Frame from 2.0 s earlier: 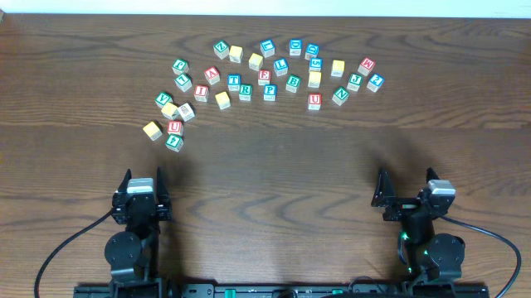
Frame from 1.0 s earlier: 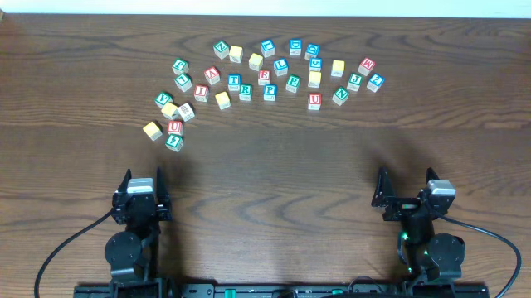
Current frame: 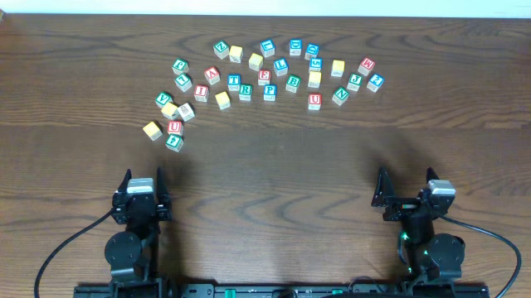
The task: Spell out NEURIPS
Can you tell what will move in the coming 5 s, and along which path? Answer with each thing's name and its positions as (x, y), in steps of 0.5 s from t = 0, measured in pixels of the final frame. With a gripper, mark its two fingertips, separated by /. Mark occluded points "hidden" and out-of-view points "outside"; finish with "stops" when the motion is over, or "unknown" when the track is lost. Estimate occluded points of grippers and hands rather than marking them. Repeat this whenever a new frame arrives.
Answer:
robot's left gripper: (132, 172)/(158, 170) (132, 172)/(158, 170) (132, 172)/(158, 170) (132, 172)/(158, 170) (132, 172)/(158, 170) (132, 172)/(158, 170) (142, 169)/(167, 170) (149, 133)/(174, 137) (154, 105)/(178, 109) (155, 107)/(179, 111) (149, 103)/(173, 105)
robot's right gripper: (383, 168)/(426, 169) (383, 168)/(426, 169) (383, 168)/(426, 169) (383, 168)/(426, 169) (383, 168)/(426, 169) (383, 168)/(426, 169) (383, 168)/(426, 169) (383, 168)/(426, 169) (381, 165)/(425, 163) (374, 159)/(417, 152) (372, 118)/(417, 112)

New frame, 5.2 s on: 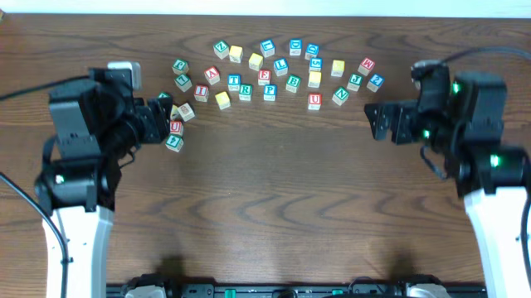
robot's left gripper: (144, 99)/(168, 99) (129, 79)/(155, 77) (143, 81)/(169, 80) stops
robot's right gripper: (365, 104)/(408, 99) (352, 78)/(393, 72) (343, 71)/(381, 67) (349, 62)/(382, 68) (340, 71)/(367, 79) (340, 77)/(358, 84) (335, 87)/(351, 94) (335, 88)/(348, 93) (335, 92)/(347, 96) (335, 95)/(343, 97) (337, 100)/(344, 100)

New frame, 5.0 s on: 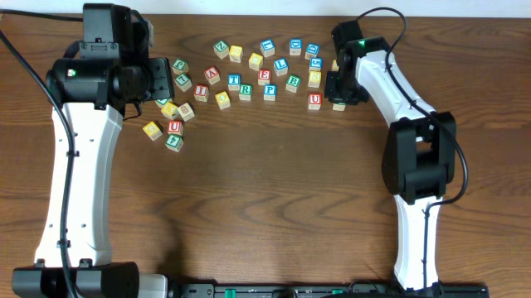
green N letter block: (339, 102) (307, 106) (265, 125) (252, 141) hidden hidden hidden hidden hidden hidden hidden
robot's right gripper: (337, 100)/(344, 100) (306, 101)/(313, 101) (258, 126)/(264, 124) (246, 141)/(253, 140) (250, 137)/(257, 137) stops

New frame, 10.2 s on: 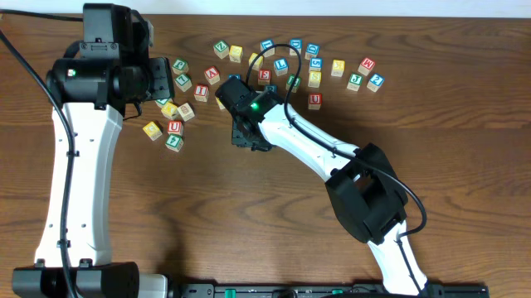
robot's right gripper: (247, 139)/(259, 140) (249, 142)/(259, 143) (249, 142)/(259, 143) (249, 144)/(258, 144) (244, 142)/(253, 142) (243, 142)/(253, 143) (242, 142)/(253, 143) (242, 142)/(254, 143) (243, 137)/(259, 137) (248, 126)/(262, 125) (240, 139)/(257, 134)

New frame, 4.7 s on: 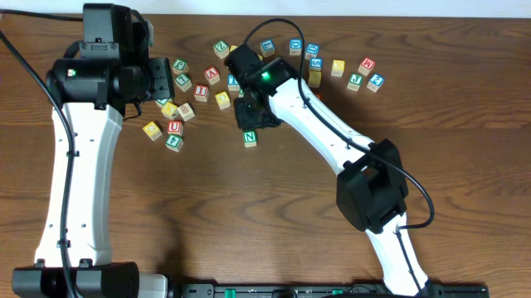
robot's right gripper: (245, 125)/(259, 123) (241, 144)/(258, 139) (246, 141)/(255, 140) (245, 141)/(257, 142) (245, 130)/(264, 130) (278, 85)/(299, 87) (292, 76)/(315, 76) (265, 68)/(289, 67) (262, 68)/(285, 66) (256, 71)/(278, 69) (250, 62)/(271, 61)

